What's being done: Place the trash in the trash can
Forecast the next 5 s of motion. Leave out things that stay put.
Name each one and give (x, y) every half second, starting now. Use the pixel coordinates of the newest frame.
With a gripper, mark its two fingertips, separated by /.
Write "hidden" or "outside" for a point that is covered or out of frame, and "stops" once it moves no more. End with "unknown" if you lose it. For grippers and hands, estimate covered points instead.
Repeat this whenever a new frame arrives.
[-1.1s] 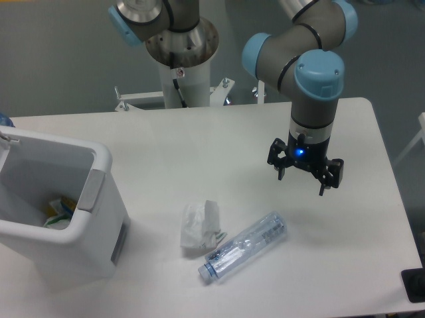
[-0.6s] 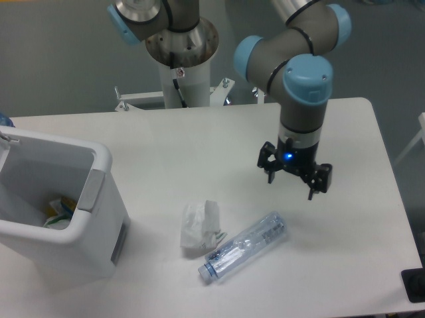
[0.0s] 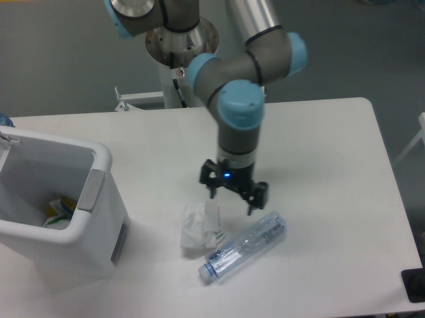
crumpled white wrapper: (201, 226) (201, 226) (197, 228) (185, 229) (150, 218) (87, 192) (35, 176) (63, 210) stops
gripper: (250, 213)/(215, 198) (220, 213)/(190, 196) (203, 211)/(203, 211) (206, 214)/(206, 214) (191, 216)/(191, 216) (117, 164)/(117, 164) (65, 163)/(43, 147) (122, 181)/(77, 155) (236, 260)/(192, 239) (260, 265)/(225, 242) (249, 275)/(218, 249)

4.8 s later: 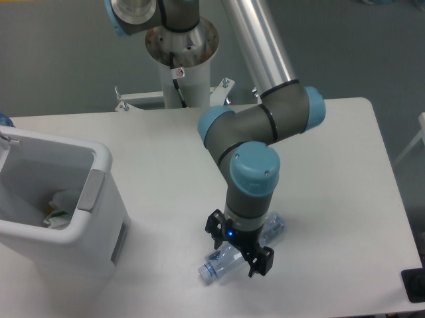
clear plastic bottle: (244, 247) (244, 247) (244, 247) (244, 247) (240, 251) (235, 255) (219, 255) (148, 217) (66, 179) (31, 170) (29, 180)
gripper: (252, 272)/(221, 246) (235, 279)/(208, 252) (231, 276)/(205, 250) (236, 277)/(211, 251) (231, 273)/(218, 260) (229, 280)/(218, 270) (219, 280)/(199, 267) (152, 235)/(128, 217) (50, 184)/(28, 160) outside outside

